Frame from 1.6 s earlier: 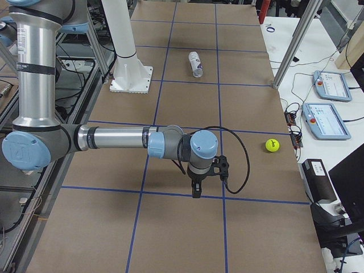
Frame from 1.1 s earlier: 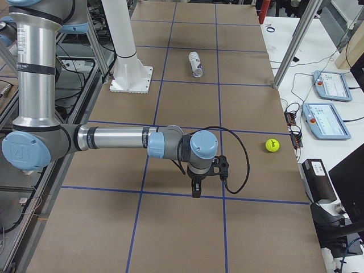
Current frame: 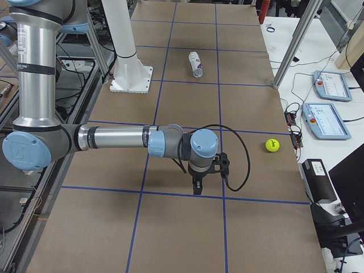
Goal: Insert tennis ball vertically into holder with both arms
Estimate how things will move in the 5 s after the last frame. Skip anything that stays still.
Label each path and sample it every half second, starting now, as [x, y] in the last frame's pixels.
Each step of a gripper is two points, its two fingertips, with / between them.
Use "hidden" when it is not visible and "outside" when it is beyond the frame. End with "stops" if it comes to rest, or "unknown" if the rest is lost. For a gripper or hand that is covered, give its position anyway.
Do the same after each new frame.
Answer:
robot's left gripper: outside [229, 17]/[221, 20] [221, 35]/[211, 38] [210, 51]/[198, 53] [207, 61]/[195, 63] [207, 65]/[195, 67] [206, 68]/[194, 70] [205, 70]/[193, 72] stops

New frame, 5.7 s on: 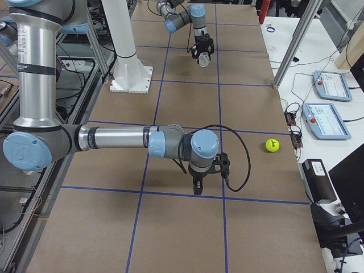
clear tennis ball can: [202, 53] [207, 52] [211, 51] [209, 57] [206, 61] [205, 62] stops
robot's left gripper: [208, 61]/[198, 64] [218, 48]/[209, 53] [221, 39]/[212, 42] [217, 43]/[209, 45] [212, 46]/[203, 49] [211, 49]/[203, 52] [211, 50]/[203, 54] [211, 50]/[202, 54] [211, 49]/[201, 54] [212, 42]/[201, 46] [215, 25]/[205, 30]
robot's right gripper: [196, 169]/[196, 189] [197, 168]/[198, 188] [199, 166]/[200, 186] [199, 163]/[201, 184] [199, 163]/[201, 183] [199, 163]/[201, 183] [199, 163]/[201, 183] [199, 163]/[201, 183] [199, 163]/[201, 183] [199, 163]/[201, 183] [201, 159]/[204, 179]

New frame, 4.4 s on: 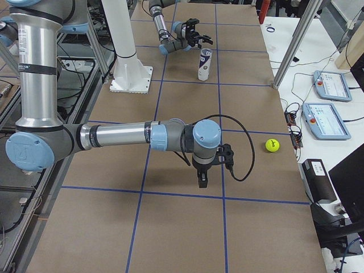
yellow tennis ball: hidden hidden hidden hidden hidden [199, 142] [199, 142] [199, 142] [199, 142] [200, 141] [207, 127]
robot's left gripper: [212, 43]/[201, 47] [215, 27]/[204, 31] [211, 25]/[202, 29] [203, 40]/[195, 42] [202, 42]/[194, 44] [202, 42]/[194, 45] [202, 42]/[195, 45] [202, 43]/[195, 46] [203, 43]/[195, 46] stops
robot's right gripper: [199, 163]/[201, 183] [201, 160]/[203, 180] [203, 159]/[205, 179] [204, 154]/[206, 173] [207, 133]/[207, 149] [205, 128]/[206, 142] [205, 131]/[206, 145] [203, 135]/[204, 148] [201, 135]/[202, 148] [201, 136]/[201, 147] [206, 124]/[207, 134]

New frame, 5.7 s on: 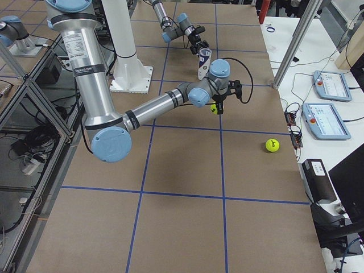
yellow tennis ball: [217, 108] [217, 102] [218, 95] [218, 95] [217, 95] [217, 94] [216, 87] [214, 80] [211, 70] [208, 56] [206, 46]
robot's left gripper: [209, 54]/[200, 58] [204, 59]/[195, 63] [205, 63]/[196, 67] [206, 64]/[198, 68] [207, 65]/[198, 70] [207, 66]/[199, 71] [209, 68]/[200, 73] [210, 68]/[202, 73] stops
robot's right gripper: [218, 104]/[219, 114] [219, 95]/[220, 105] [219, 90]/[219, 100] [218, 89]/[219, 99] [218, 90]/[219, 99] [218, 90]/[219, 99] [218, 89]/[219, 98] [217, 80]/[218, 90] [209, 59]/[210, 69] [203, 46]/[204, 55] [207, 41]/[207, 51]

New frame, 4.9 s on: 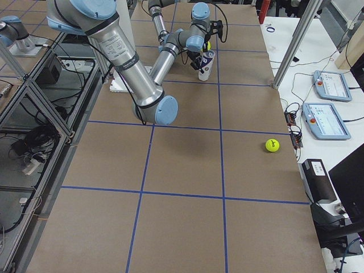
yellow tennis ball: [205, 46] [209, 46] [211, 46] [211, 46] [210, 47] [206, 63] [204, 75] [204, 75] [204, 75] hidden hidden
robot's right gripper: [205, 42]/[206, 51] [210, 41]/[211, 51] [213, 42]/[213, 51] [212, 42]/[212, 51] [211, 43]/[211, 52] [210, 40]/[211, 53] [211, 39]/[211, 52] [212, 39]/[213, 52] [216, 42]/[217, 55] [225, 54]/[226, 67] [242, 77]/[245, 89]

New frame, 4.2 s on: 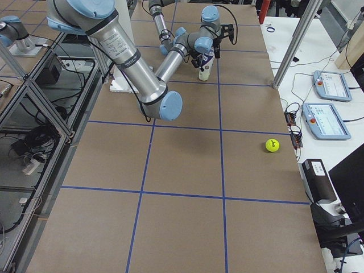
yellow tennis ball with logo: [272, 146] [272, 146] [272, 146] [272, 146] [272, 146] [272, 146] [272, 146] [272, 146] [273, 139] [274, 115] [275, 91]
robot's right gripper: [218, 45]/[219, 58] [229, 60]/[231, 73] [247, 86]/[251, 98] [260, 113]/[267, 125] [266, 135]/[275, 145] [270, 134]/[279, 144] [268, 137]/[277, 146] [267, 140]/[276, 149] [269, 141]/[276, 148] [278, 127]/[284, 134] [274, 87]/[278, 94]

